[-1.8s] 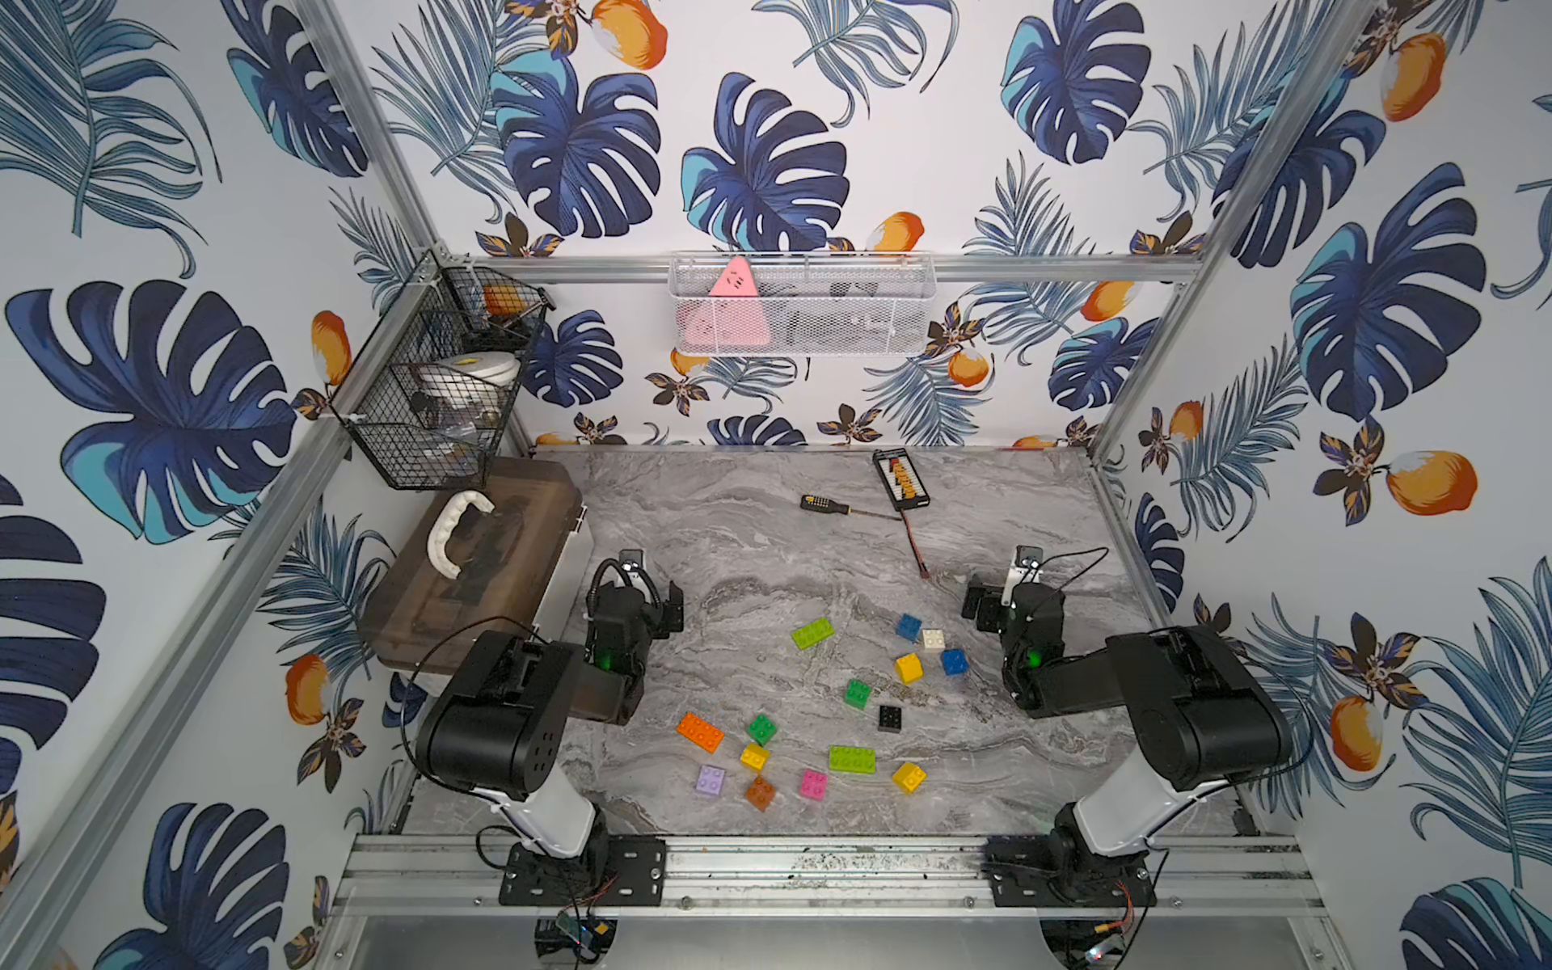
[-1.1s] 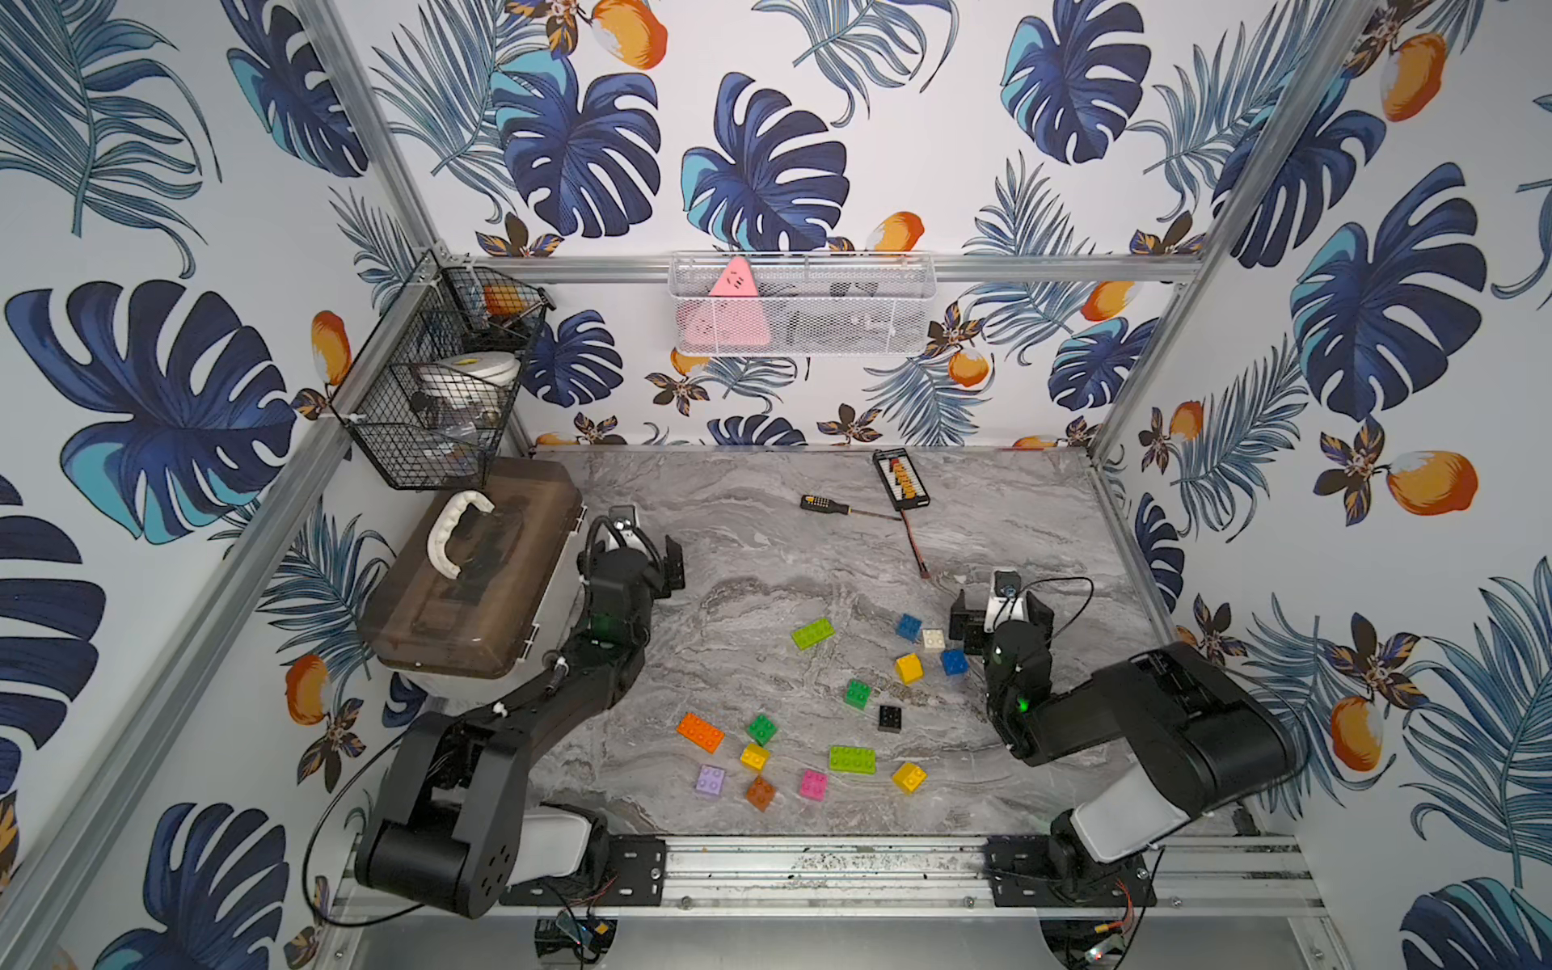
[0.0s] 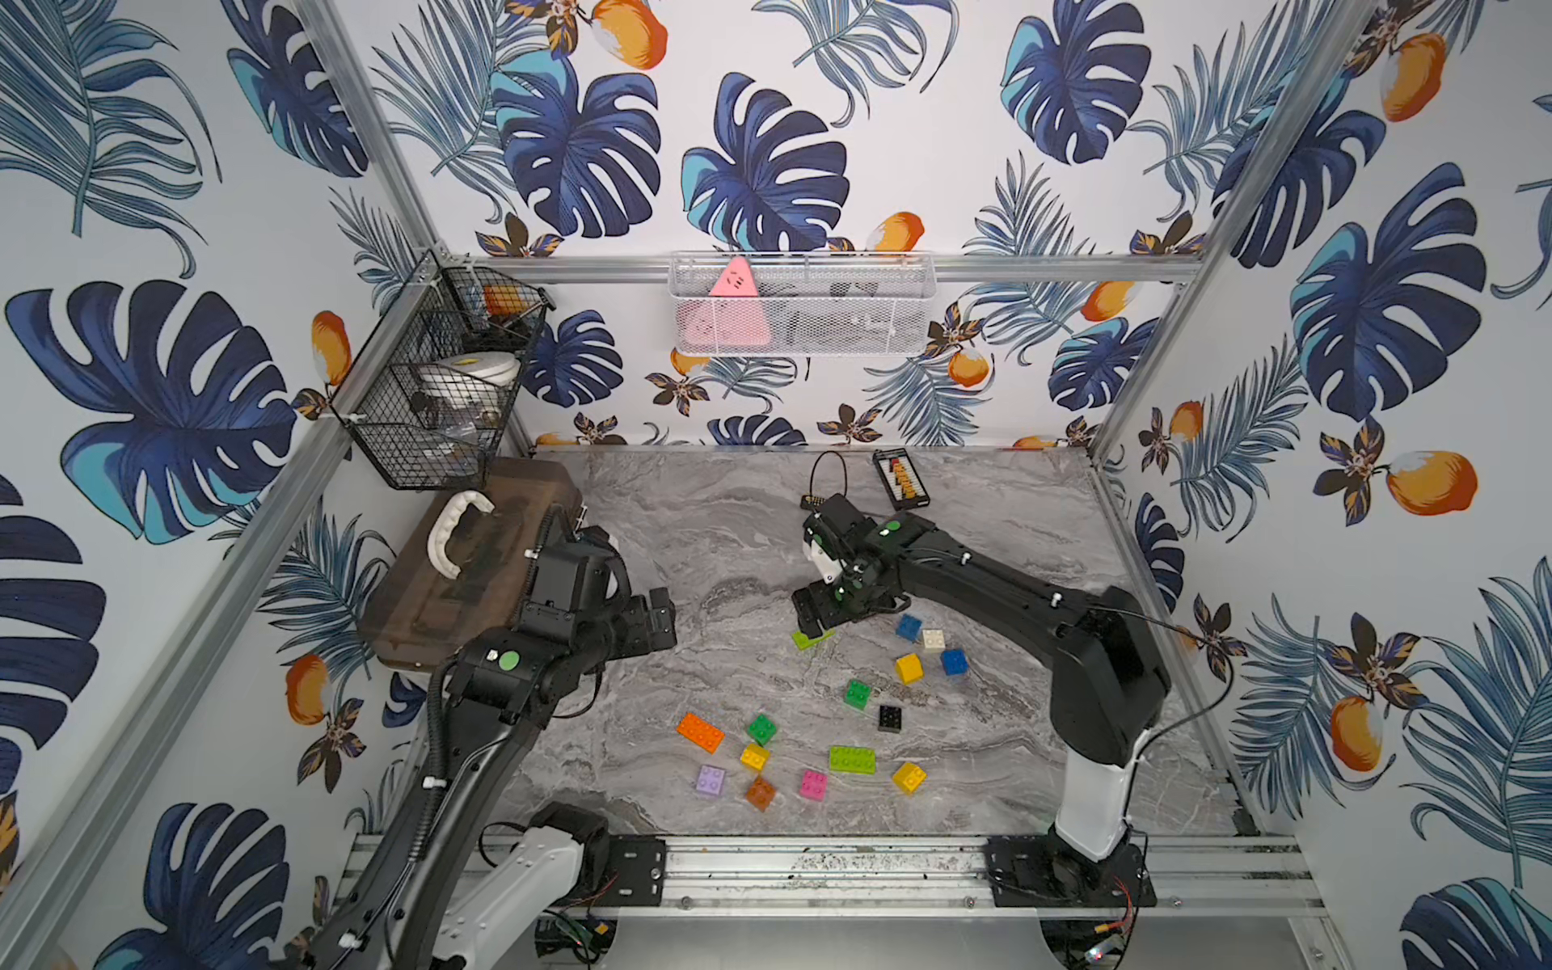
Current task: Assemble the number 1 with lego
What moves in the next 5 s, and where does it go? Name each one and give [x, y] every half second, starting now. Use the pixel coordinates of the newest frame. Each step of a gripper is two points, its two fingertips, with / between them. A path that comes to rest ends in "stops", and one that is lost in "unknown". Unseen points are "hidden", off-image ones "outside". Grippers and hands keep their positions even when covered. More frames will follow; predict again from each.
robot's right gripper: [801, 627]/[852, 609] [790, 653]/[838, 631] [800, 643]/[844, 625] [792, 631]/[840, 621] [798, 636]/[836, 630] [785, 640]/[823, 642] [766, 633]/[823, 641] [821, 632]/[879, 647] [841, 666]/[879, 681] [837, 675]/[873, 689] [838, 681]/[873, 694]

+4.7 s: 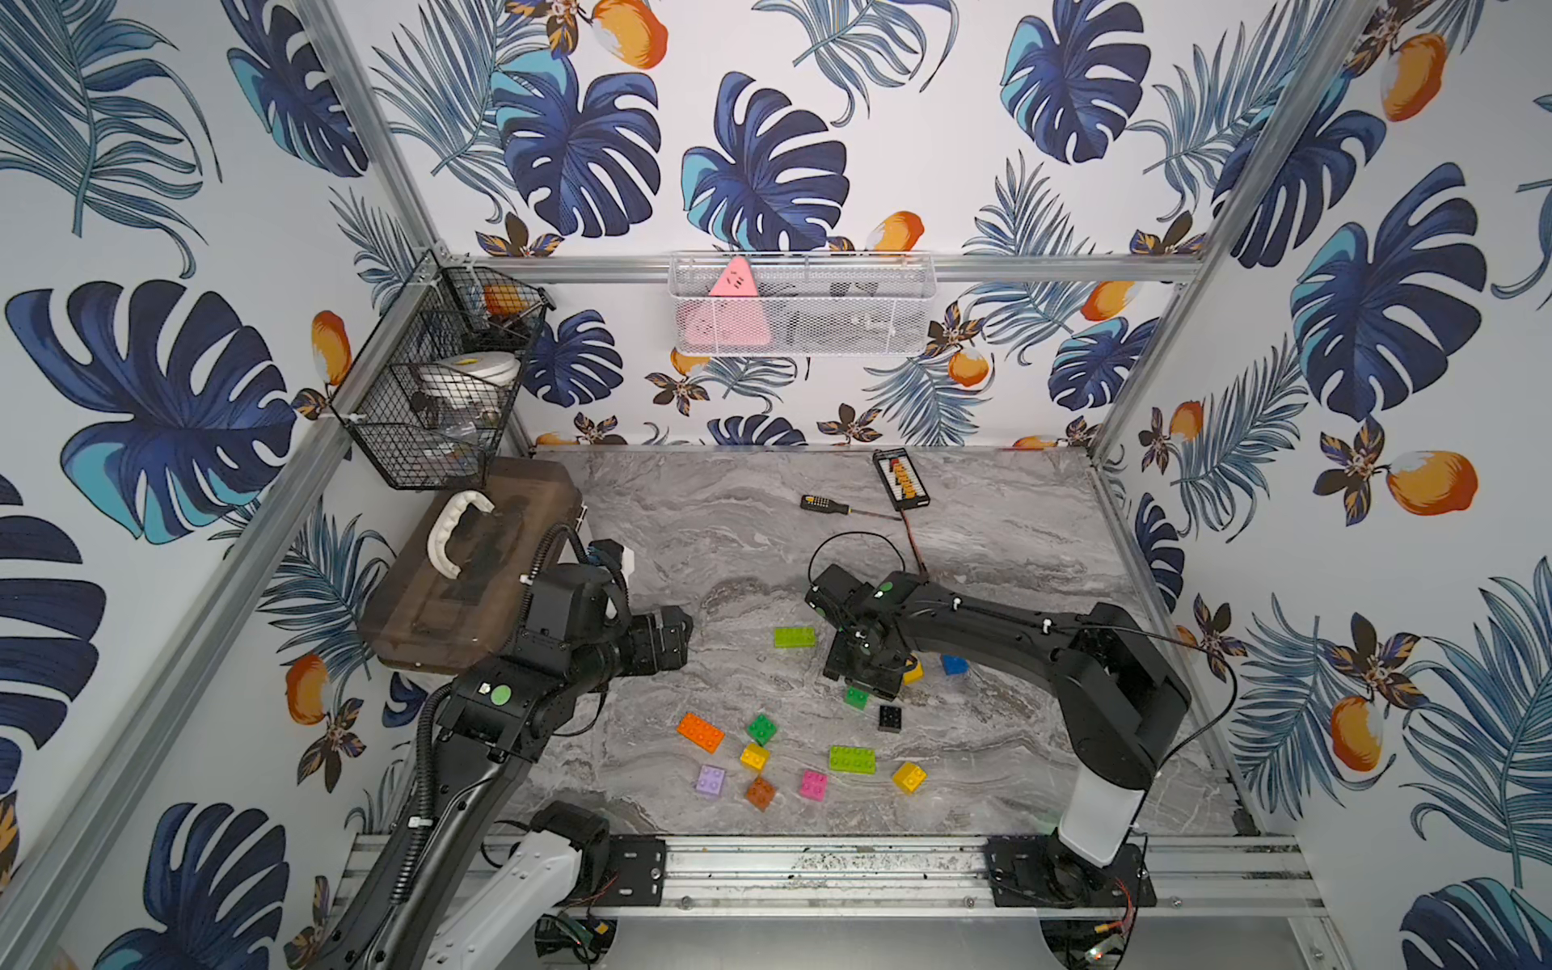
small green lego brick: [856, 694] [855, 696] [852, 696] [849, 693] [827, 666] [798, 632] stops
robot's right gripper: [838, 677]/[873, 690] [838, 682]/[872, 696] [840, 684]/[867, 694] [842, 684]/[862, 690] [821, 660]/[842, 664] [783, 622]/[803, 619] stops

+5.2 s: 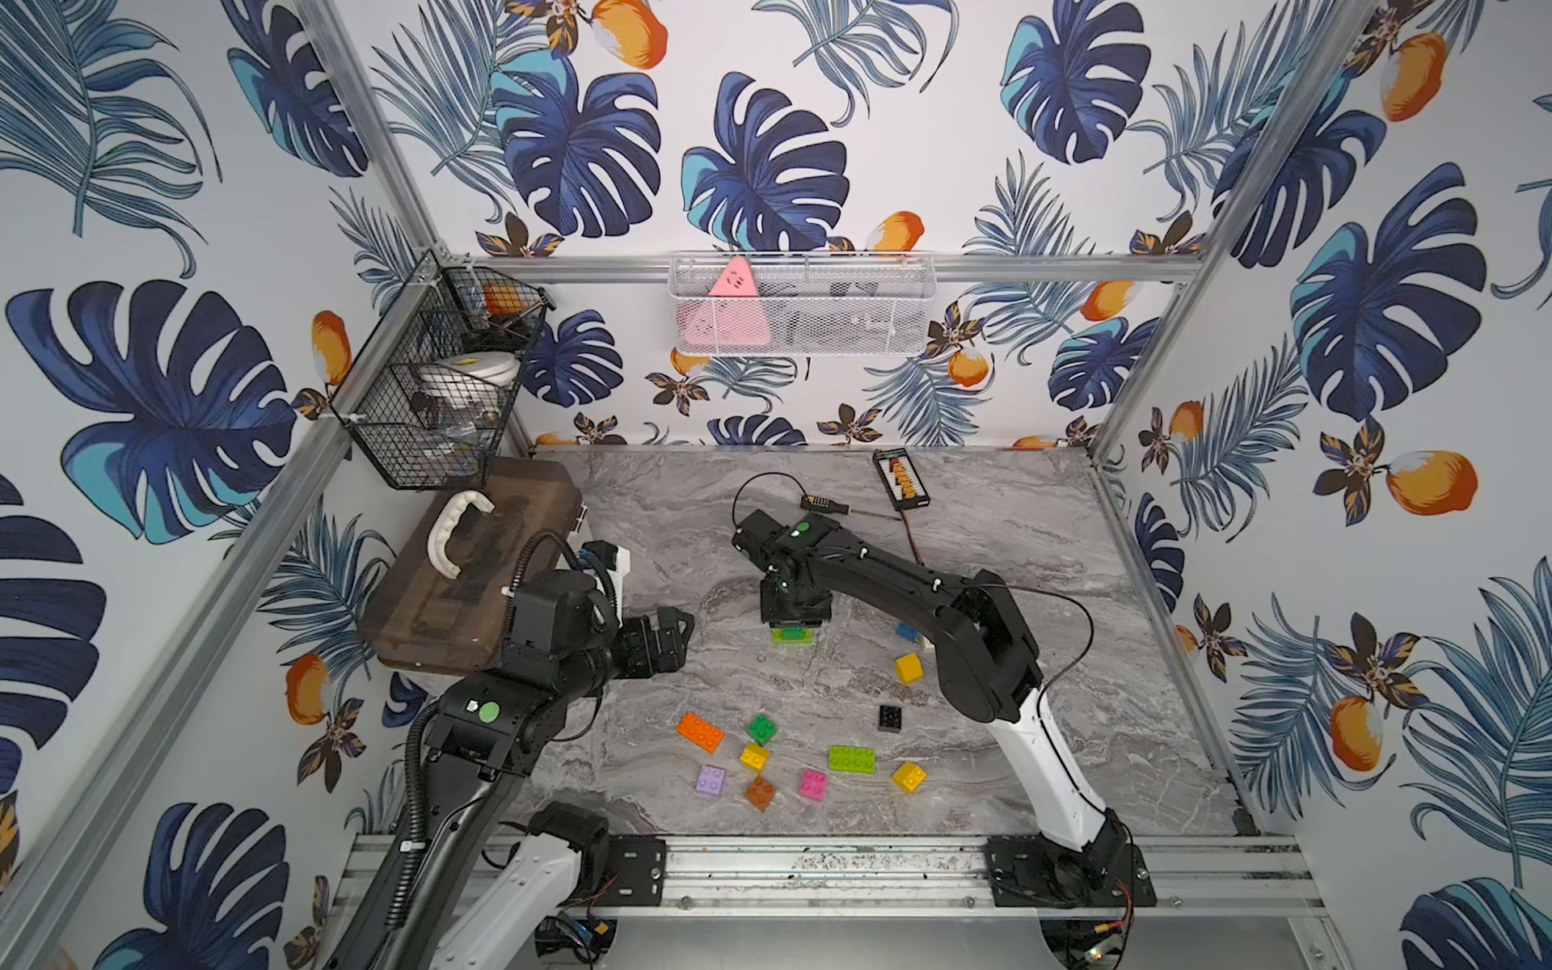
small black lego brick: [890, 718] [890, 718] [890, 718] [890, 718] [890, 718] [890, 718] [890, 718] [890, 718] [888, 714] [843, 653] [803, 622]
robot's right gripper: [782, 623]/[802, 622] [783, 626]/[802, 625] [780, 621]/[802, 620] [775, 598]/[818, 599] [872, 670]/[918, 675] [882, 717]/[923, 723] [872, 714]/[908, 720] [875, 718]/[903, 722] [880, 716]/[901, 719] [839, 654]/[859, 655] [793, 617]/[813, 616]

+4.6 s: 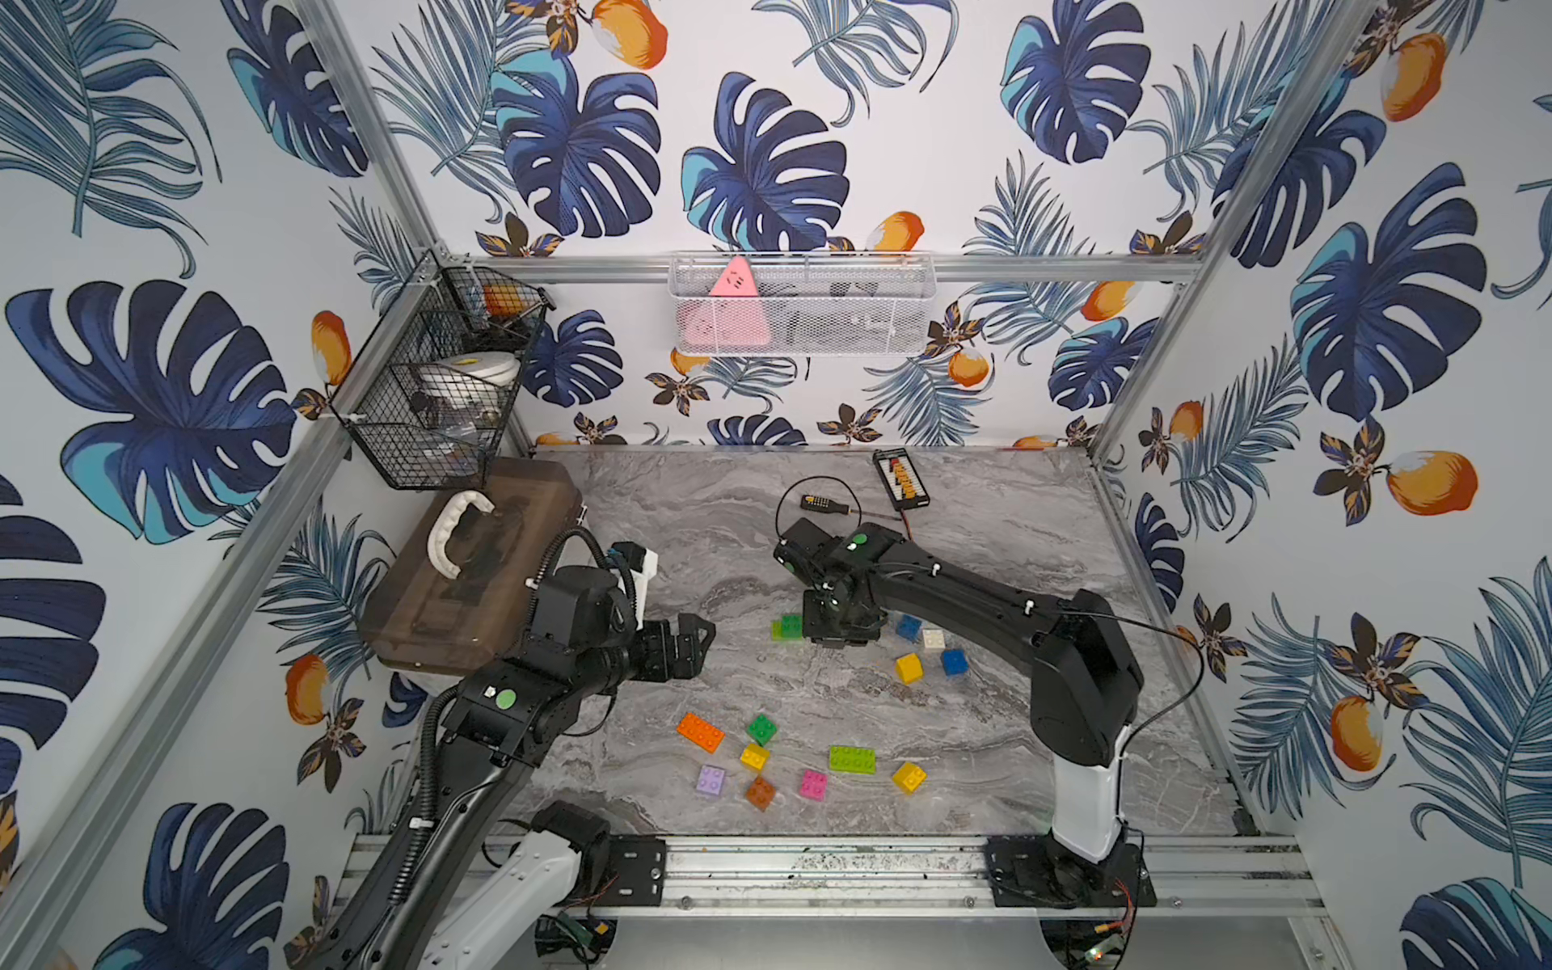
small black lego brick: [832, 638] [795, 618] stops
robot's right gripper: [824, 636]/[844, 638] [789, 617]/[808, 616] [781, 620]/[800, 618] [782, 618]/[800, 615] [783, 612]/[802, 611] [785, 616]/[803, 615] [779, 618]/[798, 617] [779, 615]/[797, 613] [779, 617]/[798, 615] [765, 607]/[804, 607] [848, 612]/[892, 616]

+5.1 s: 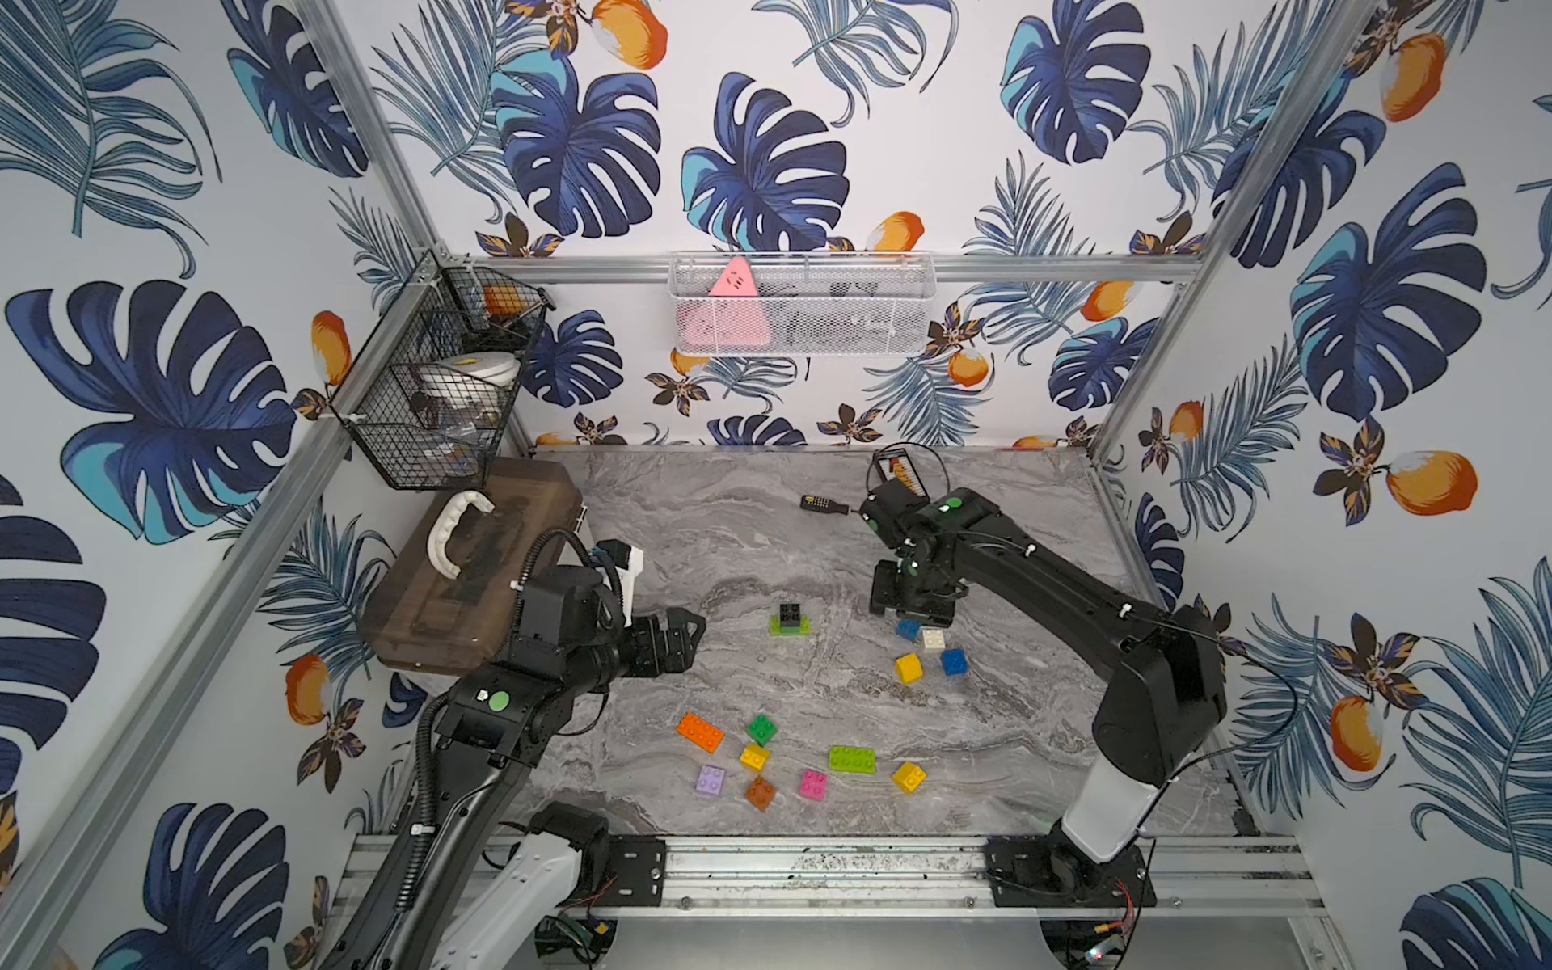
small blue lego brick: [909, 626] [909, 626] [909, 626] [903, 624] [901, 623] [900, 623] [895, 623] [823, 599] [790, 603] stops
robot's right gripper: [880, 613]/[921, 621] [898, 596]/[929, 605] [887, 613]/[920, 626] [888, 618]/[914, 629] [888, 616]/[915, 624] [889, 619]/[911, 625] [888, 618]/[906, 623] [813, 590]/[832, 590] [783, 598]/[802, 597] stops

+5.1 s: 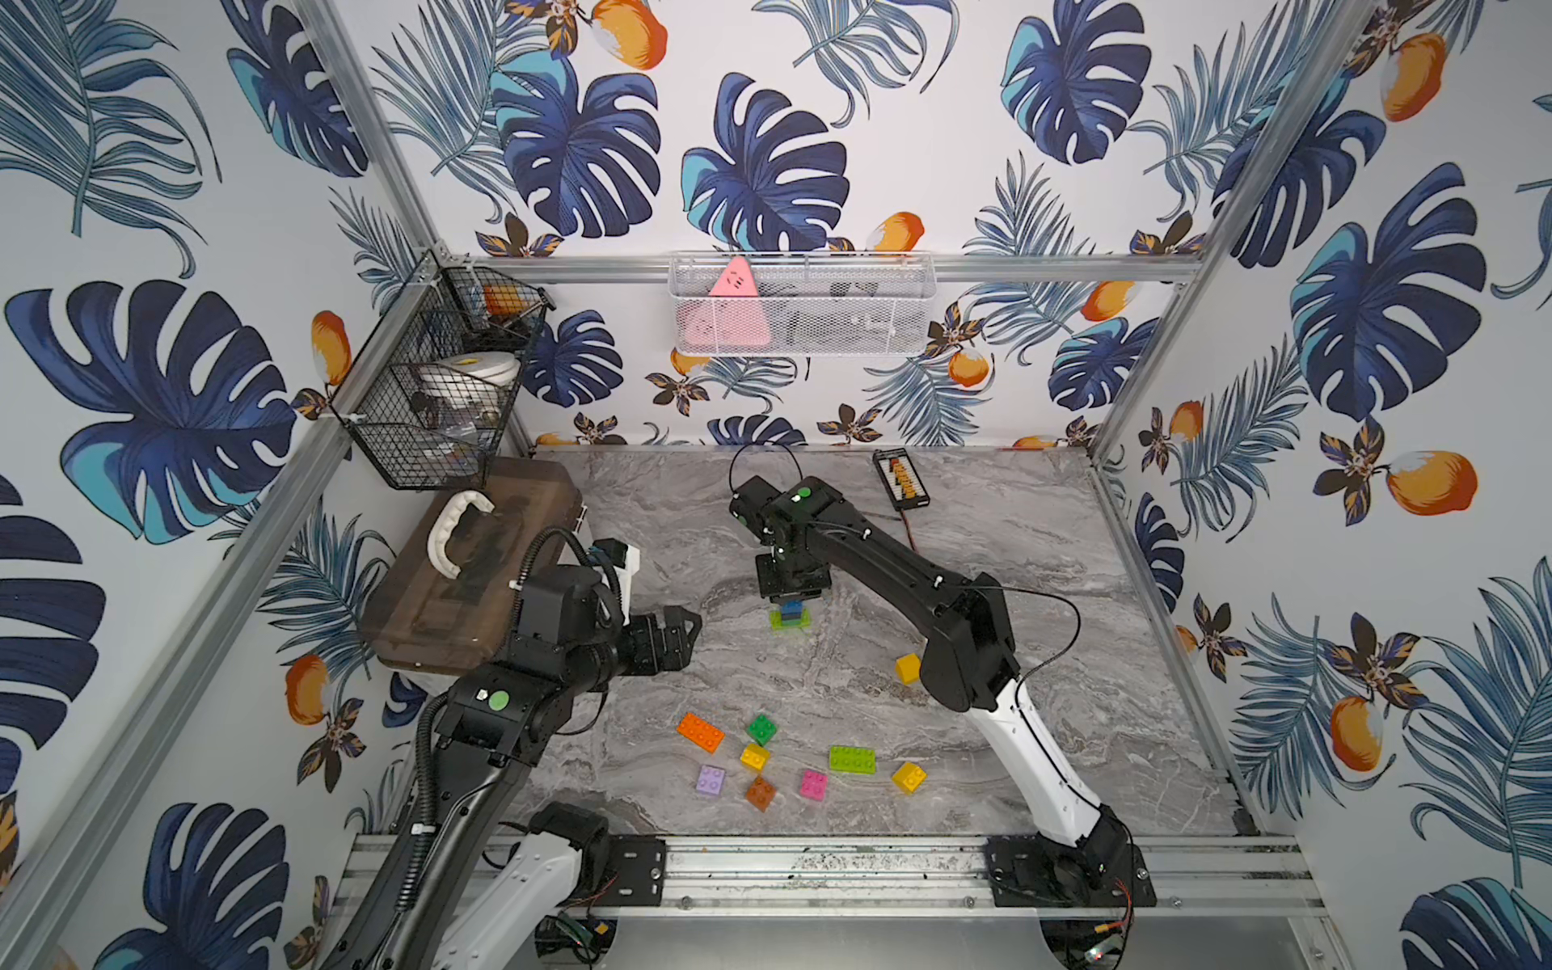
robot's right gripper: [781, 599]/[799, 597] [781, 601]/[798, 598] [781, 603]/[799, 600] [781, 609]/[818, 607] [821, 591]/[866, 596] [900, 715]/[949, 717] [943, 754]/[983, 776] [907, 768]/[941, 787] [893, 774]/[927, 794] [894, 771]/[919, 785] [877, 746]/[910, 754]

